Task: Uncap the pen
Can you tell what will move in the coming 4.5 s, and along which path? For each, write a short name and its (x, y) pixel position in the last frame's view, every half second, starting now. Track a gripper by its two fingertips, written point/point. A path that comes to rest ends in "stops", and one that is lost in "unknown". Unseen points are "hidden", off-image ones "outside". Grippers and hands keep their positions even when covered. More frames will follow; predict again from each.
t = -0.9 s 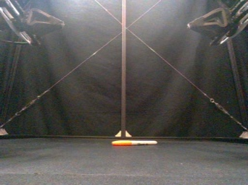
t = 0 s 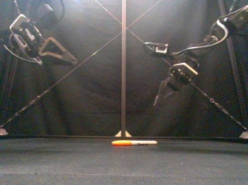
white pen with orange cap: (134, 143) (134, 143) (134, 143) (129, 129) (123, 115) (110, 94) (98, 76) (94, 71) stops
robot's left gripper: (79, 59)/(78, 56) (80, 67)/(76, 56) (80, 68)/(76, 58) (80, 69)/(76, 59) (80, 70)/(77, 61) (80, 72)/(79, 61) (80, 72)/(79, 60) (82, 69)/(81, 56) (83, 68)/(82, 60) (82, 66)/(82, 59)
robot's right gripper: (153, 102)/(153, 102) (143, 126)/(140, 122) (143, 141)/(141, 136) (143, 143)/(142, 141) (135, 123)/(134, 123) (116, 90)/(115, 91) (105, 77)/(105, 78) (100, 71)/(101, 72) stops

